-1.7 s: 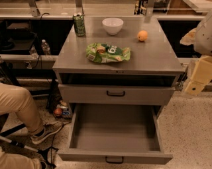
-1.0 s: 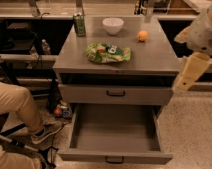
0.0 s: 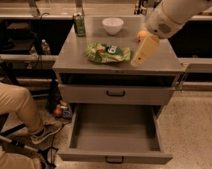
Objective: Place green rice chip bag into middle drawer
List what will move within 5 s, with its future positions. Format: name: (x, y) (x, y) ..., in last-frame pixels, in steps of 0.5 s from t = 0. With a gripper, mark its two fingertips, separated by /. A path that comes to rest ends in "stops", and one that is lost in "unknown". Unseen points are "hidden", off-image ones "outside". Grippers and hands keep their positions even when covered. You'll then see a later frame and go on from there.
green rice chip bag: (108, 53) (108, 53) (108, 53) (108, 53) (108, 53) (108, 53) (107, 53) (108, 52) (117, 55) (127, 60) (134, 66)
robot gripper: (134, 64)/(145, 26) (119, 63)/(129, 28) (110, 62)/(118, 30) (105, 62)/(112, 32) (103, 62)/(110, 34) (102, 62)/(108, 36) (103, 61)/(107, 43) (107, 57)/(109, 49) (116, 58)/(118, 51) (126, 62)/(128, 55) (133, 69)/(134, 61)

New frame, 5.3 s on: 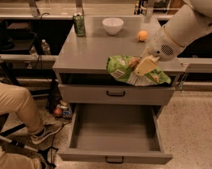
green rice chip bag: (137, 71) (139, 87) (140, 105) (140, 116) (140, 118) (134, 124) (127, 132) (127, 131) (126, 128) stops
robot gripper: (135, 73)/(137, 66) (137, 89)/(139, 81) (139, 107)/(140, 99) (140, 117)/(141, 109) (139, 119)/(140, 110) (134, 126)/(135, 118) (128, 134)/(129, 125) (127, 133)/(129, 124) (127, 131)/(129, 122) stops

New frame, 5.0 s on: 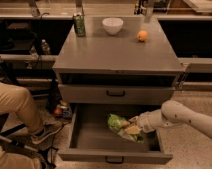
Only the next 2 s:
green rice chip bag: (125, 129) (123, 131) (120, 136) (118, 141) (118, 141)
robot gripper: (125, 131)/(127, 122) (123, 133)/(125, 124) (119, 136)/(121, 127) (118, 142)/(124, 122) (123, 141)/(131, 119)

